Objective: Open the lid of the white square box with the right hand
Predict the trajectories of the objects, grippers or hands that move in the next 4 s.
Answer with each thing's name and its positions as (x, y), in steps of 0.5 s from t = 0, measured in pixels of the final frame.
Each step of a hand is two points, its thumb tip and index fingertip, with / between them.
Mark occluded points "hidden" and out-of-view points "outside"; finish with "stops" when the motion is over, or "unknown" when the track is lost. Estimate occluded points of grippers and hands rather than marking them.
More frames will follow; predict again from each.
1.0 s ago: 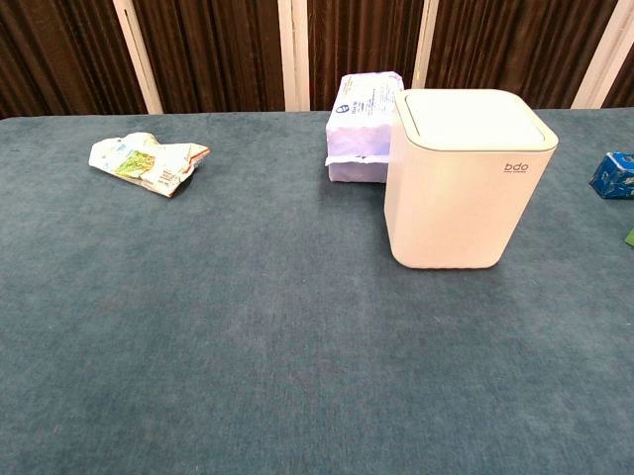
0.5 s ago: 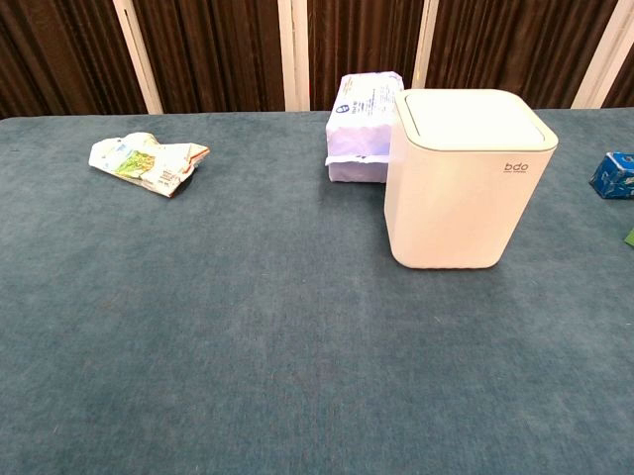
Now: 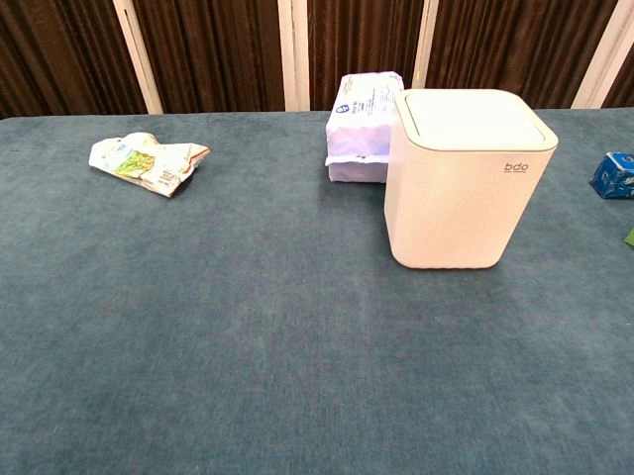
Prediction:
white square box with hinged lid: (463, 175) (463, 175) (463, 175) (463, 175) (463, 175) (463, 175) (465, 144) stops
right robot hand: outside outside (632, 153)/(548, 102) (580, 153)/(502, 114) (537, 163)/(469, 132) (538, 159)/(471, 132) (598, 118)/(574, 20) outside outside

